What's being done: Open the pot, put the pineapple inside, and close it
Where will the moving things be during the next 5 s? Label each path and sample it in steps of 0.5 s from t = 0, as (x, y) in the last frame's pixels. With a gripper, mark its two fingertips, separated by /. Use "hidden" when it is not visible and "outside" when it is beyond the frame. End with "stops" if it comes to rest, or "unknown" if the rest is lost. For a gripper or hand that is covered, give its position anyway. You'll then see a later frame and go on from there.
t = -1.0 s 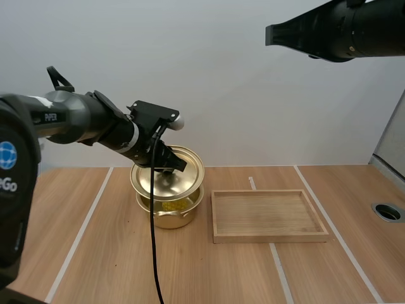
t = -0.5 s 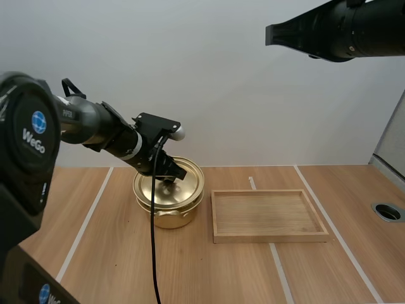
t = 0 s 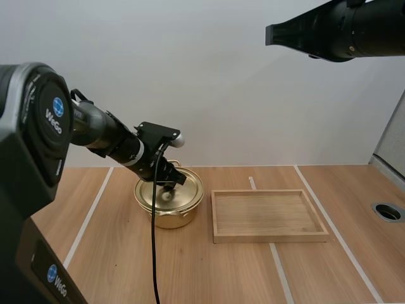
robot's left gripper: (168, 180)/(176, 184) (170, 183)/(179, 186) (170, 184)/(182, 188) (168, 184)/(190, 190) (148, 119)/(177, 128) (121, 54)/(158, 66) (100, 4)/(117, 9) outside outside (103, 156)/(103, 156) (123, 203)/(123, 203)
robot's right gripper: (305, 38)/(305, 38) (305, 38)/(305, 38) (305, 38)/(305, 38) (305, 38)/(305, 38) (305, 38)/(305, 38) (319, 22)/(319, 22) outside (337, 47)/(337, 47) (289, 144)/(289, 144) (282, 201)/(282, 201) (280, 227)/(280, 227)

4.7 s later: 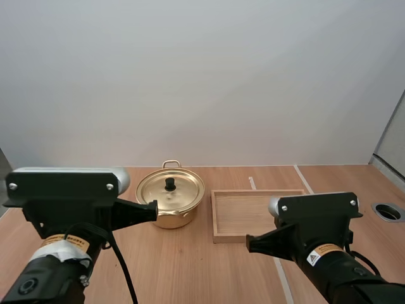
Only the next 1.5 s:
robot's left gripper: (111, 176)/(111, 176) (125, 209)/(125, 209) (126, 215)/(126, 215) (126, 215)/(126, 215)

